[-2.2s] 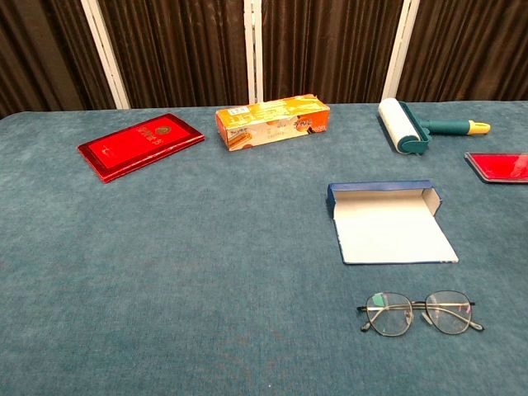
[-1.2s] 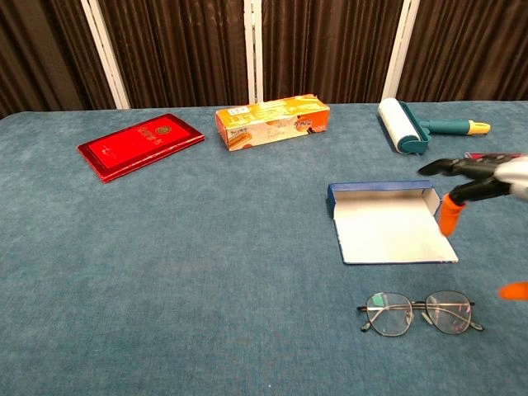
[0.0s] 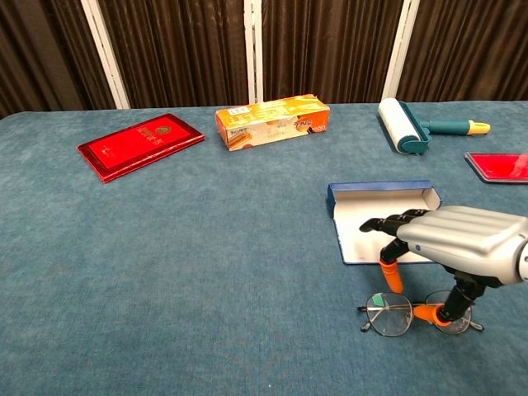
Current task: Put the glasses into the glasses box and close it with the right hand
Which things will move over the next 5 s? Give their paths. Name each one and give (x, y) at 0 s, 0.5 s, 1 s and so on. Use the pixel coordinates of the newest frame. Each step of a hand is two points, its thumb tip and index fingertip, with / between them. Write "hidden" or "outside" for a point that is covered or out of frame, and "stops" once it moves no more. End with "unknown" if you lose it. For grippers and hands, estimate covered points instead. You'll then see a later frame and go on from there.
wire-frame glasses: (421, 314) (421, 314) (425, 308) (419, 288) (397, 238) (381, 215) (382, 212) (388, 211) (390, 212) (387, 208) (385, 203)
right robot hand: (415, 311)/(398, 291) (420, 314)/(407, 297) (423, 304)/(419, 297) (419, 281)/(418, 277) (397, 232)/(396, 227) (380, 209)/(380, 205) (381, 201)/(374, 191) (387, 198)/(367, 174) (394, 220)/(352, 151) (379, 216)/(343, 149) (378, 204)/(344, 135)

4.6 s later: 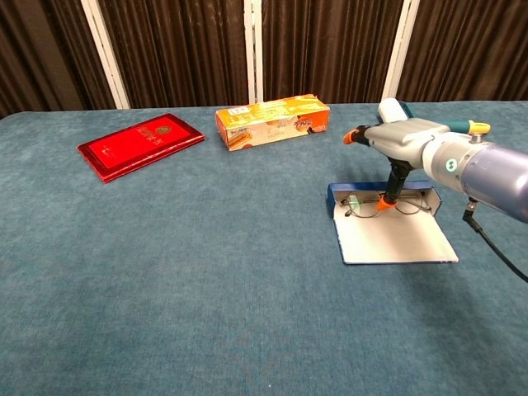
wire-frame glasses: (386, 205) (385, 203) (384, 202) (384, 202) (384, 202) (384, 202) (384, 200) (381, 191) (379, 181) (377, 176) (376, 182)
blue glasses box: (389, 221) (389, 221) (389, 221) (389, 221) (389, 221) (389, 221) (388, 219) (384, 206) (381, 190) (379, 181) (378, 186)
right robot hand: (379, 208)/(346, 142) (378, 203)/(343, 132) (393, 230)/(343, 153) (398, 258)/(343, 186) (396, 266)/(345, 200) (395, 268)/(346, 205) (394, 266)/(353, 215) (390, 245)/(357, 203) (384, 219)/(356, 183) (381, 200)/(360, 172) (387, 201)/(376, 183)

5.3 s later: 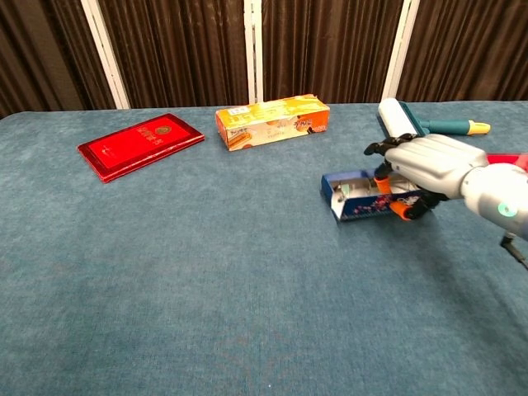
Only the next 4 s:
wire-frame glasses: (375, 188) (397, 248) (380, 262) (373, 265) hidden hidden hidden hidden hidden
blue glasses box: (377, 191) (401, 250) (382, 262) (373, 262) (373, 263) stops
right robot hand: (392, 205)/(387, 194) (429, 256)/(421, 245) (408, 253)/(398, 245) (385, 247)/(365, 237) (392, 259)/(304, 183) (417, 287)/(326, 223) (401, 288)/(333, 244) (394, 283)/(340, 250) (433, 264)/(353, 192)

